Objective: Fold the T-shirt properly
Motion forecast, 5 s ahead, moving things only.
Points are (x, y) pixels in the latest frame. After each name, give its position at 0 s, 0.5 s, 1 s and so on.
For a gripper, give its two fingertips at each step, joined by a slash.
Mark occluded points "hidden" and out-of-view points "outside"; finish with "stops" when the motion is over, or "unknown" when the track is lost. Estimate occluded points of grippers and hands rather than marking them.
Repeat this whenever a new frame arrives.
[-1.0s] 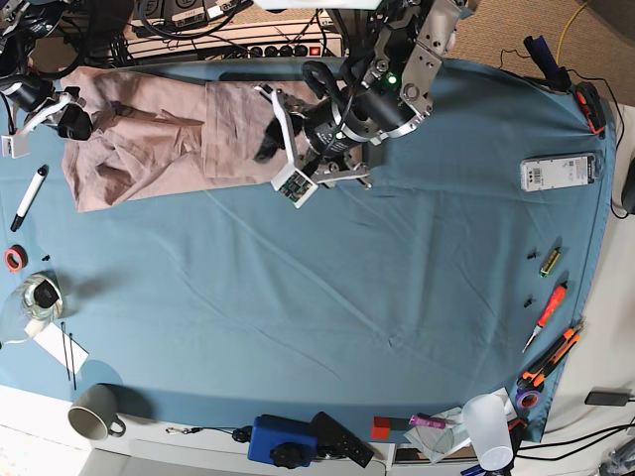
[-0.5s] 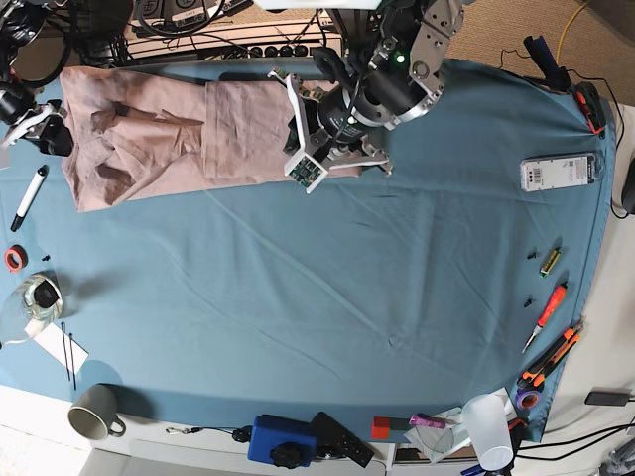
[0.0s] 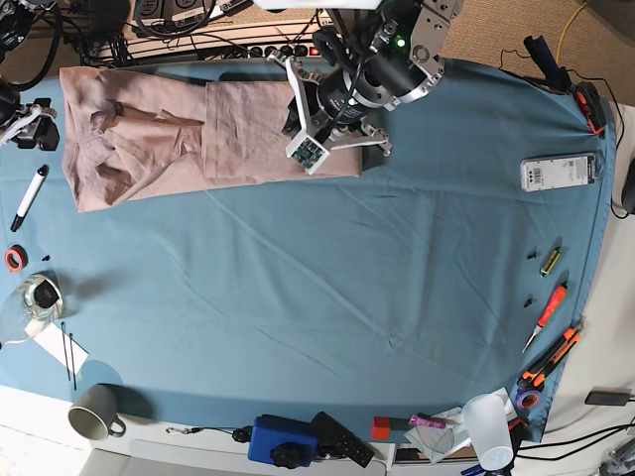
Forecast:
pink T-shirt: (201, 136) (201, 136) (182, 147) (163, 157) (152, 167) (174, 165) (192, 162) (204, 157) stops
robot's left gripper: (288, 138)/(284, 134) (287, 134)/(282, 131) (286, 136)/(281, 133) (287, 137)/(282, 133) (319, 141)/(314, 138) (391, 139)/(385, 137) (406, 126)/(400, 123) stops
robot's right gripper: (60, 137)/(41, 136) (80, 134)/(68, 127) (133, 147)/(123, 143) (128, 156)/(125, 156) (76, 195)/(73, 195) (141, 175)/(138, 176) (182, 178)/(179, 179) (220, 177)/(210, 185) (188, 188)/(177, 194) (238, 161)/(227, 169) (240, 181)/(229, 190)

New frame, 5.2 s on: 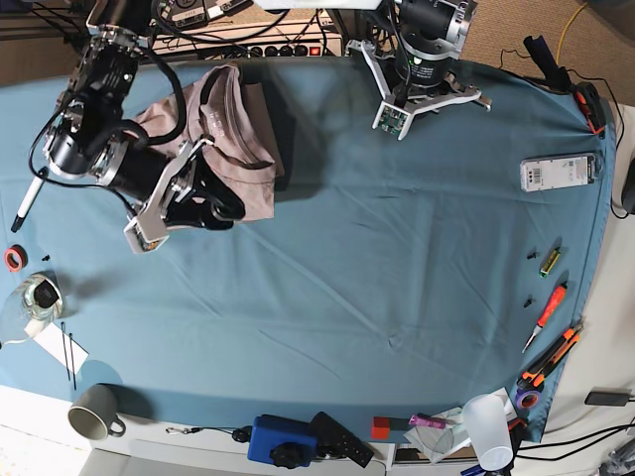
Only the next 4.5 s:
robot's left gripper: (405, 122)/(399, 120) (370, 142)/(369, 141) (369, 144)/(368, 143) (417, 158)/(416, 158) (516, 142)/(515, 142) (532, 54)/(532, 54) (525, 5)/(524, 5) outside (484, 9)/(483, 9) (468, 24)/(468, 24)
robot's right gripper: (243, 201)/(232, 211) (220, 191)/(209, 197) (237, 183)/(229, 187) (153, 208)/(150, 209) (124, 146)/(123, 147) (153, 51)/(153, 51) outside outside (206, 5)/(206, 5) (198, 33)/(198, 33)

